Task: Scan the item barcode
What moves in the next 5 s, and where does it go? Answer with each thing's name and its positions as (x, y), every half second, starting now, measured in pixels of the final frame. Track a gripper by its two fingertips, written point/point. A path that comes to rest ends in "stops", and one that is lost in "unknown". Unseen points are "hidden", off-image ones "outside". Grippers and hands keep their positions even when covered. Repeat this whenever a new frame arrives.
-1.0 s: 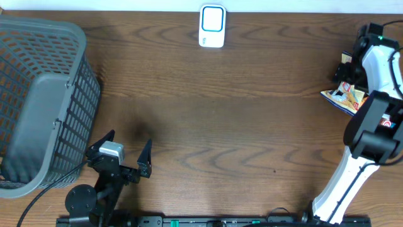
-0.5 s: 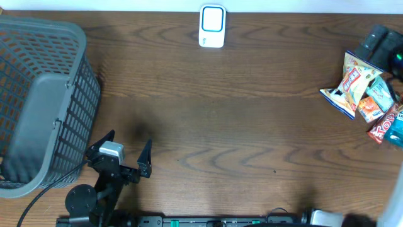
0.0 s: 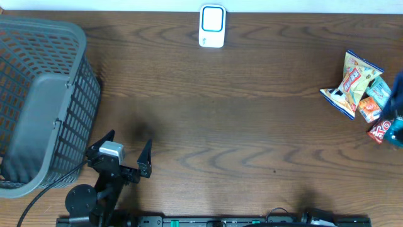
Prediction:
robot's right gripper: (402, 72)/outside (385, 168)/outside outside outside (365, 184)/outside (338, 134)/(377, 142) (317, 120)/(349, 127) (307, 125)/(337, 133) stops

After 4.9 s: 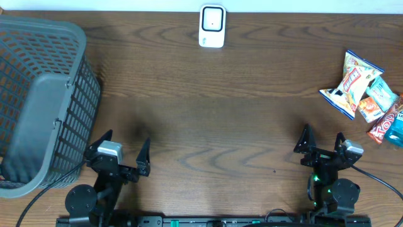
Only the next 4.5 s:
robot's left gripper: (112, 129)/(148, 137) (108, 124)/(143, 128) stops

